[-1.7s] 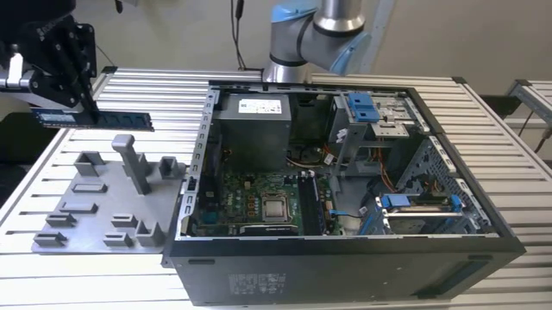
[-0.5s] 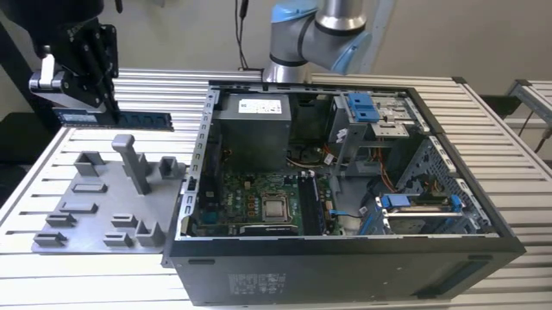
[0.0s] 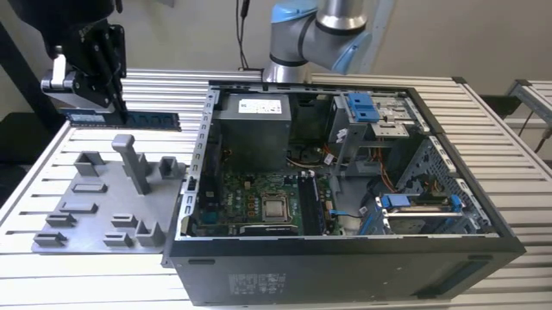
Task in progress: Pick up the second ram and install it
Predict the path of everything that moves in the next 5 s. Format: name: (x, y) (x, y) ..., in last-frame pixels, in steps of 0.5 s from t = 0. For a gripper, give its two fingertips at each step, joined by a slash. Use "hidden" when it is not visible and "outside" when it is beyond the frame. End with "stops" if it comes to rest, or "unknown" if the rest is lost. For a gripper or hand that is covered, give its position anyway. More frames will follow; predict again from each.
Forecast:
RAM stick with white label: (122, 120) (130, 120) (137, 120) (143, 120) (151, 120) (158, 120) (164, 120) (170, 120) (176, 120) (182, 121) (187, 121)
gripper: (120, 121)/(119, 123) (127, 121)/(126, 123) (134, 121)/(133, 123) (142, 121)/(141, 123) (149, 121)/(148, 123) (156, 121)/(155, 123) (162, 121)/(161, 123) (168, 121)/(167, 123) (174, 121)/(173, 123) (179, 121)/(179, 123) (185, 121)/(185, 123)

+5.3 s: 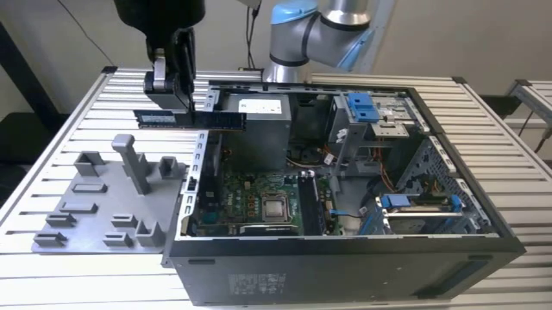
RAM stick with white label: (191, 121) (197, 121) (204, 121) (210, 121) (216, 121) (222, 121) (227, 121) (234, 121) (239, 121) (244, 121) (250, 121)
gripper: (189, 121)/(188, 123) (195, 121)/(194, 123) (201, 121)/(200, 123) (206, 121)/(206, 123) (213, 121)/(212, 123) (218, 121)/(218, 123) (223, 121)/(223, 123) (229, 121)/(229, 123) (234, 121)/(234, 123) (240, 121)/(240, 123) (246, 121)/(246, 123)

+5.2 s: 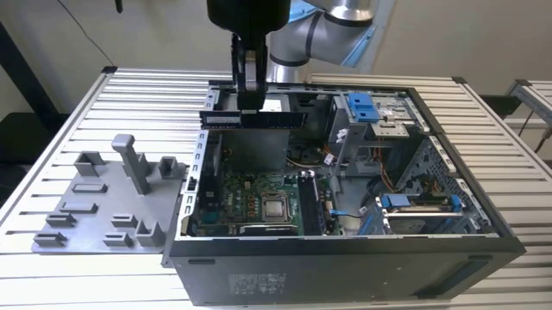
RAM stick with white label: (253, 121) (261, 121) (270, 121) (278, 121) (285, 121) (292, 121) (299, 121) (307, 121) (314, 121) (319, 121) (323, 121)
gripper: (248, 121)/(248, 124) (255, 121)/(255, 124) (265, 121)/(265, 124) (274, 121)/(274, 124) (281, 121)/(282, 124) (289, 122)/(289, 124) (296, 122)/(296, 124) (303, 122)/(303, 124) (309, 122)/(310, 124) (315, 122)/(315, 124) (319, 122)/(319, 124)

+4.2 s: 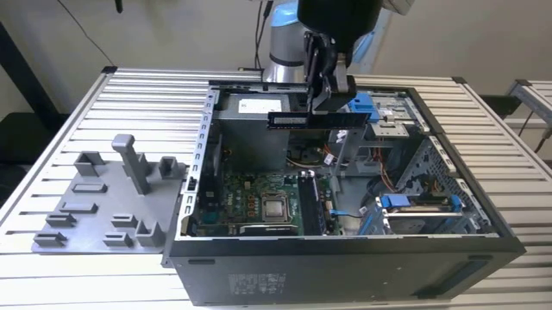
RAM stick with white label: (317, 121) (321, 121) (324, 121) (328, 121) (332, 121) (336, 121) (340, 121) (339, 119) (338, 116) stops
gripper: (312, 122)/(312, 124) (316, 122)/(317, 124) (320, 122)/(321, 124) (322, 122)/(323, 124) (326, 122)/(327, 124) (331, 122)/(332, 124) (334, 122)/(334, 124) (333, 119)/(334, 121) (332, 114)/(333, 116) stops

